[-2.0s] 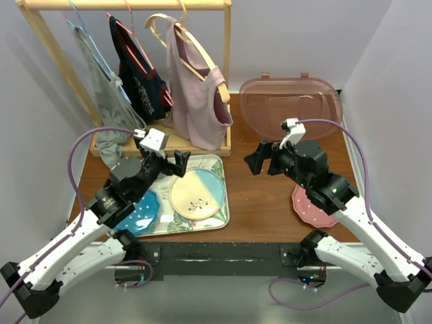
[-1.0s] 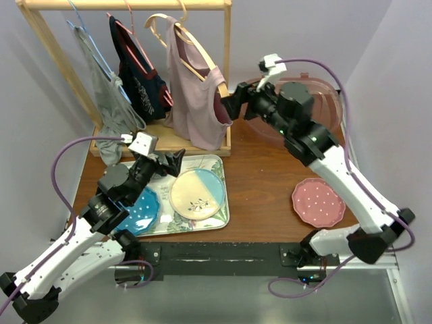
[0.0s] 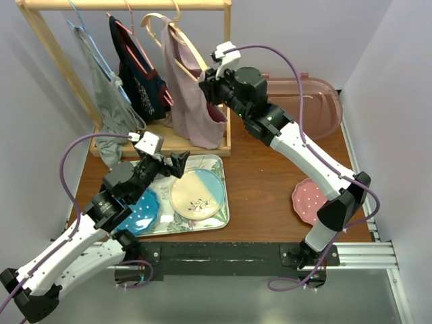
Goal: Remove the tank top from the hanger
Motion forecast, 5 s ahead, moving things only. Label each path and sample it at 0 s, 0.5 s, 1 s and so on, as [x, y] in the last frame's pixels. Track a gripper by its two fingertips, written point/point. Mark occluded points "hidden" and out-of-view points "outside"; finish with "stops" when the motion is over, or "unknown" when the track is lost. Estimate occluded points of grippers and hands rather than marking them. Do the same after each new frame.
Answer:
mauve tank top: [192, 97] [191, 93] [194, 93] [194, 93] [190, 89] [206, 104] [213, 128] [214, 134] [213, 135] [215, 134] [217, 134]
cream wooden hanger: [182, 49] [182, 45] [183, 46] [184, 46] [179, 42] [197, 58] [202, 96] [205, 103] stops
robot's left gripper: [164, 139]/[188, 151] [161, 139]/[186, 150] [160, 139]/[185, 150] [159, 138]/[185, 149] [160, 139]/[186, 149] [163, 116]/[188, 127] [175, 76]/[192, 82] [193, 78]/[208, 83] [201, 80]/[202, 81] [200, 79]/[201, 79] [192, 74]/[193, 74]
robot's right gripper: [202, 82]/[208, 79] [202, 72]/[209, 69] [206, 67]/[212, 64] [207, 67]/[213, 64] [204, 67]/[210, 63] [230, 91]/[236, 87] [236, 126]/[241, 121] [237, 134]/[241, 129] [237, 135]/[241, 130] [240, 148]/[255, 130] [246, 162]/[260, 148]

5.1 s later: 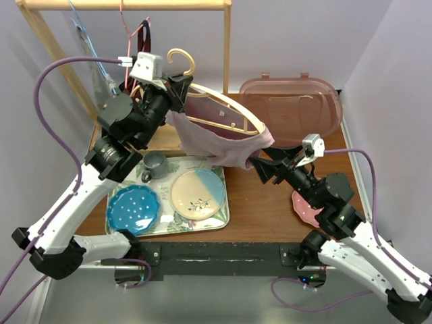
mauve tank top: [218, 134] [216, 136] [222, 135] [217, 139] [213, 150] [210, 168] [210, 152] [219, 134] [245, 114] [272, 94] [280, 89]
cream wooden hanger: [202, 103] [200, 107] [204, 107] [212, 115] [219, 153] [219, 166] [217, 174] [213, 177] [202, 170] [192, 163] [185, 160]
robot's left gripper: [189, 74]/[190, 74] [187, 79]/[188, 79] [187, 78]/[187, 78] [199, 84]/[200, 84] [215, 118]/[215, 118] [220, 132]/[220, 133] [223, 140]/[223, 141] [219, 155]/[219, 156] [209, 163]/[209, 164] [199, 140]/[199, 141] [186, 142]/[186, 142]
robot's right gripper: [249, 156]/[261, 147] [249, 145]/[249, 145] [270, 144]/[270, 144] [254, 145]/[254, 145] [230, 150]/[239, 140] [214, 178]/[218, 151] [201, 164]/[208, 139] [202, 118]/[202, 118] [231, 95]/[231, 95] [279, 52]/[279, 52] [296, 22]/[296, 22]

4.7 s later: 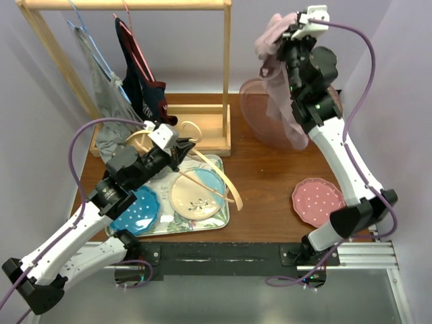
mauve tank top: [282, 80] [278, 97] [280, 110] [282, 116] stops
cream wooden hanger: [188, 160] [183, 160] [181, 160] [181, 160] [180, 160] [180, 159] [180, 159] [184, 155] [188, 149] [206, 128] [212, 119]
robot's left gripper: [193, 140]/[194, 141] [184, 139]/[184, 140] [182, 139]/[183, 140] [182, 140]/[183, 140] [180, 139]/[181, 139] [181, 139]/[182, 139] [181, 139]/[182, 140] [181, 139]/[182, 140] [179, 136]/[185, 140] [168, 130]/[192, 145] [167, 129]/[191, 144]
robot's right gripper: [286, 26]/[286, 26] [295, 43]/[295, 43] [287, 89]/[300, 90] [272, 101]/[289, 102] [240, 151]/[250, 143] [236, 176]/[240, 163] [226, 184]/[232, 170] [220, 191]/[225, 178] [225, 183]/[227, 179] [248, 161]/[252, 158] [245, 159]/[249, 155]

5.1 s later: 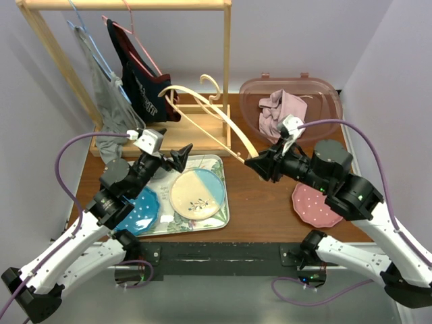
cream wooden hanger: [211, 119] [219, 95] [204, 68] [204, 46] [196, 45] [199, 52] [204, 50] [200, 54] [189, 56] stops
robot's left gripper: [166, 129]/[191, 143] [166, 129]/[191, 143] [166, 129]/[191, 143] [165, 129]/[190, 143] [165, 129]/[190, 143] [169, 130]/[193, 144] [152, 85]/[177, 91] [142, 66]/[159, 67] [136, 57]/[150, 58] [130, 42]/[149, 46] [127, 30]/[144, 34]
robot's right gripper: [247, 159]/[250, 155] [250, 142]/[254, 139] [225, 107]/[229, 104] [215, 82]/[220, 80] [207, 85]/[212, 83] [217, 119]/[240, 107] [234, 162]/[251, 148] [238, 165]/[254, 152] [237, 166]/[252, 153] [234, 166]/[250, 154] [231, 166]/[247, 154]

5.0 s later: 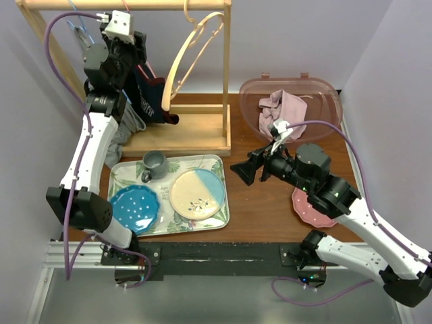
cream wooden hanger: [190, 53] [184, 49] [182, 49] [185, 50] [190, 52] [193, 55] [198, 56] [196, 57] [199, 55] [200, 52] [200, 51]
navy tank top with red trim: [143, 81] [140, 85] [140, 84] [140, 93] [141, 103] [143, 114] [151, 129] [155, 133] [157, 132] [157, 130] [157, 127]
pink wire hanger: [138, 54] [139, 46] [140, 47] [140, 58] [141, 70] [144, 88] [152, 110] [154, 116] [155, 114] [156, 112] [156, 109]
robot's left gripper: [127, 30]/[144, 34] [138, 28]/[138, 28] [137, 23]/[137, 23] [132, 32]/[132, 32] [130, 41]/[130, 41] [138, 75]/[138, 75] [148, 98]/[148, 98] [150, 101]/[150, 101] [150, 100]/[150, 100] [148, 92]/[148, 92] [146, 90]/[146, 90]
robot's right gripper: [231, 166]/[247, 154] [228, 164]/[243, 152] [230, 164]/[246, 151] [232, 165]/[246, 152] [228, 164]/[242, 151] [219, 166]/[231, 152] [177, 189]/[184, 166] [141, 180]/[148, 154] [132, 169]/[136, 154] [128, 170]/[128, 170] [128, 175]/[128, 175]

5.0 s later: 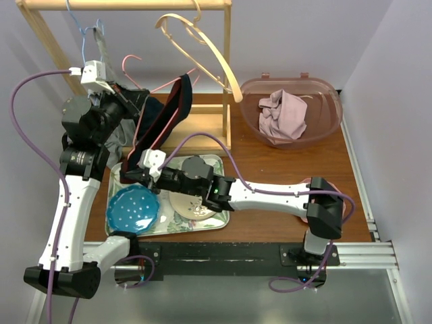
cream wooden hanger: [200, 51] [202, 51] [200, 54] [200, 55] [200, 55] [196, 56] stops
navy tank top with red trim: [157, 128] [157, 124] [155, 126] [159, 126] [164, 131] [169, 133] [174, 145] [175, 143] [180, 144] [194, 136] [229, 124]
pink wire hanger: [156, 109] [151, 108] [145, 109] [146, 110] [149, 123] [154, 136] [156, 138] [156, 139] [154, 146] [145, 156] [137, 154]
robot's left gripper: [147, 90]/[147, 90] [142, 87]/[142, 87] [135, 86]/[135, 86] [137, 87]/[137, 87] [147, 98]/[147, 98] [151, 114]/[151, 114] [155, 117]/[155, 117] [156, 118]/[156, 118] [156, 125]/[156, 125] [145, 133]/[145, 133] [134, 134]/[134, 134]
robot's right gripper: [126, 175]/[126, 175] [135, 176]/[135, 176] [129, 177]/[129, 177] [145, 181]/[145, 181] [182, 148]/[182, 148] [203, 131]/[203, 131] [193, 143]/[207, 130] [188, 157]/[204, 141] [185, 140]/[186, 139] [210, 116]/[210, 116] [242, 92]/[242, 92]

